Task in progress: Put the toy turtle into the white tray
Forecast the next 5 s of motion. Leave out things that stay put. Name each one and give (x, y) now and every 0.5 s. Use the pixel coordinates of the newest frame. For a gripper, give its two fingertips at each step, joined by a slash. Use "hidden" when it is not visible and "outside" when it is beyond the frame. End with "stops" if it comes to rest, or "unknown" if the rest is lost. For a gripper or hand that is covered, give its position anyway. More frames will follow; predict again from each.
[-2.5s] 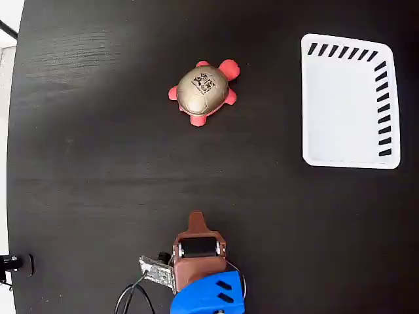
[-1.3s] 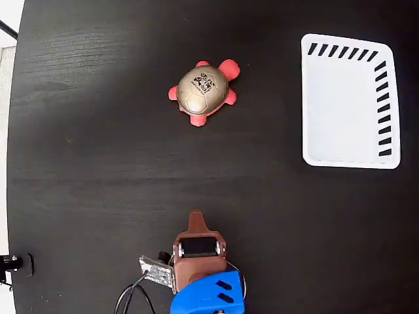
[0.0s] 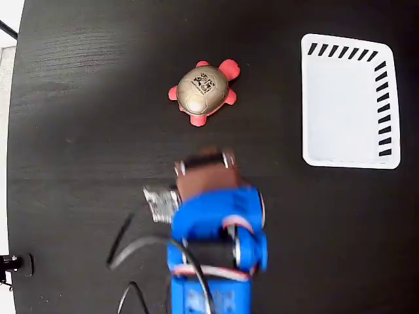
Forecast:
red toy turtle with gold shell: (204, 91) (204, 91) (204, 91) (204, 91) (204, 91) (204, 91) (204, 91) (203, 90) (203, 89) (212, 80) (244, 73)
brown robot gripper: (208, 149)/(209, 156) (206, 124)/(211, 139) (205, 98)/(213, 122) (199, 77)/(214, 118) (197, 65)/(214, 116) (199, 66)/(213, 116) (203, 67)/(216, 114) (201, 68)/(213, 112) (200, 68)/(212, 111) (207, 58)/(220, 104) (241, 51)/(250, 100)

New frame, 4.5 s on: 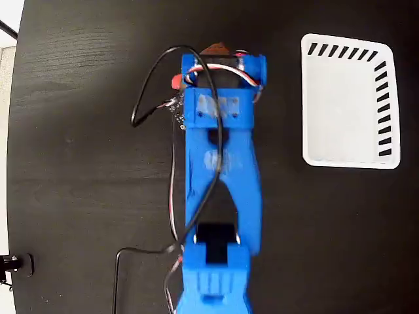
red toy turtle with gold shell: (210, 80) (236, 72) (348, 89) (381, 105) (367, 99) (358, 87) (354, 88) (352, 86) hidden hidden hidden
brown robot gripper: (206, 59)/(219, 105) (232, 50)/(243, 99) (359, 66)/(341, 116) (395, 87)/(370, 128) (381, 81)/(356, 121) (371, 70)/(349, 109) (367, 71)/(344, 110) (372, 70)/(342, 109) (365, 65)/(339, 106) (355, 61)/(337, 102) (346, 56)/(334, 98)

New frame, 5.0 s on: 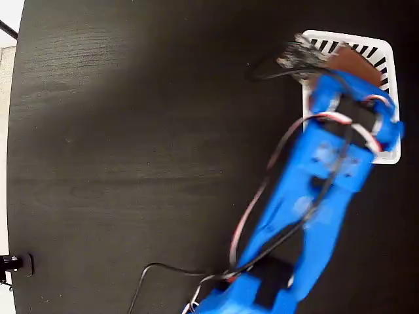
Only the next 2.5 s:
brown robot gripper: (346, 56)/(334, 98) (223, 76)/(225, 98) (197, 130)/(200, 142) (195, 183)/(195, 188) (194, 197)/(194, 202) (192, 211)/(192, 215)

